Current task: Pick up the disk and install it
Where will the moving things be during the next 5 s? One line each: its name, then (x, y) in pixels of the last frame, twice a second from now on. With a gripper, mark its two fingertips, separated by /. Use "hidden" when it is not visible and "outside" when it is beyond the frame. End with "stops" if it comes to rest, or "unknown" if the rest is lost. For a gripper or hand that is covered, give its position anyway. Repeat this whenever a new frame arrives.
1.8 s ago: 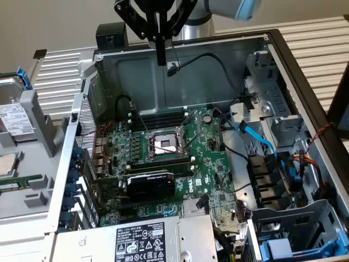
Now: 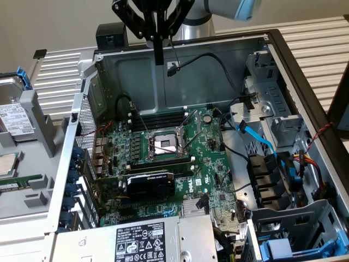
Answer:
black robot gripper: (158, 64)/(162, 64) (148, 66)/(153, 65) (136, 68)/(141, 67) (124, 70)/(128, 69) (111, 72)/(115, 71) (97, 74)/(102, 74) (84, 76)/(88, 76) (70, 78)/(75, 78) (57, 80)/(61, 80) (50, 81)/(54, 80) (46, 79)/(51, 79)

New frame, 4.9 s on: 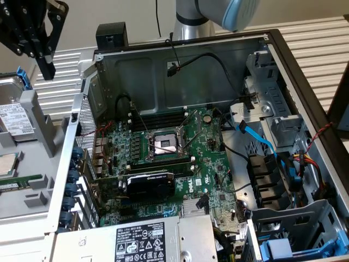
black robot gripper: (47, 80)/(51, 79) (45, 79)/(49, 78) (38, 79)/(43, 79) (26, 82)/(30, 81) (17, 79)/(21, 79) (10, 75)/(14, 75) (4, 71)/(8, 70) (0, 67)/(3, 66) (0, 62)/(1, 62) outside outside

